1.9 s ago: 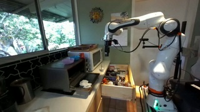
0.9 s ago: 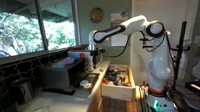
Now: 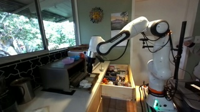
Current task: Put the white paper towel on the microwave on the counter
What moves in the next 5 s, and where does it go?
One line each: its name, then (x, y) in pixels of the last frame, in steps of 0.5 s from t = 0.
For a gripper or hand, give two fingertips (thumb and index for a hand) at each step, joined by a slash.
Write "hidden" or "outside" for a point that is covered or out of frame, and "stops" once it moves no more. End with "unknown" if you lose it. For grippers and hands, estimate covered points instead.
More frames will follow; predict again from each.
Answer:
white paper towel: (85, 84) (85, 84) (85, 84) (85, 84) (84, 84) (82, 84) (79, 84) (75, 83) (72, 86) (67, 94) (62, 103)
human hand: (187, 42)/(184, 44) (189, 47)/(186, 49) (191, 52)/(188, 54) (192, 57)/(190, 59) (192, 57)/(189, 59) (192, 54)/(189, 56) (192, 49)/(189, 51) (191, 44)/(188, 46) (191, 41)/(188, 43) outside outside
gripper: (88, 72)/(89, 76) (89, 73)/(89, 77) (90, 77)/(91, 81) (88, 79)/(89, 84) (84, 81)/(86, 86) (82, 84)/(83, 85) (80, 82)/(80, 82) (74, 81)/(75, 81) (73, 85)/(73, 85) (70, 94)/(70, 94) (63, 100)/(63, 102)

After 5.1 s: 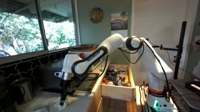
white paper towel: (61, 105) (63, 105) (70, 94) (76, 91) (74, 94) (67, 97) (64, 99) (65, 101) (65, 103) hidden hidden
human hand: outside (189, 37)/(186, 39) (185, 44)/(183, 46) (185, 47)/(183, 49) outside outside (187, 44)/(183, 47) outside outside outside outside
gripper: (62, 101)/(62, 104) (64, 99)/(63, 106) (76, 86)/(73, 92) (81, 83)/(78, 89) (77, 87)/(76, 93) (66, 89)/(67, 97) (65, 89)/(66, 97) (66, 90)/(66, 99) (69, 92)/(67, 103) (69, 97)/(68, 109) (69, 109)/outside

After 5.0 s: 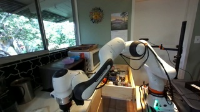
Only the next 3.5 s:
white paper towel: hidden hidden (61, 107) (67, 108) hidden hidden hidden hidden
gripper: (69, 109)/outside (62, 98)/(59, 110) (61, 89)/(58, 99) (66, 96)/(65, 107) (57, 111)/outside (50, 104)/outside (49, 95)/(45, 107) (57, 81)/(55, 92)

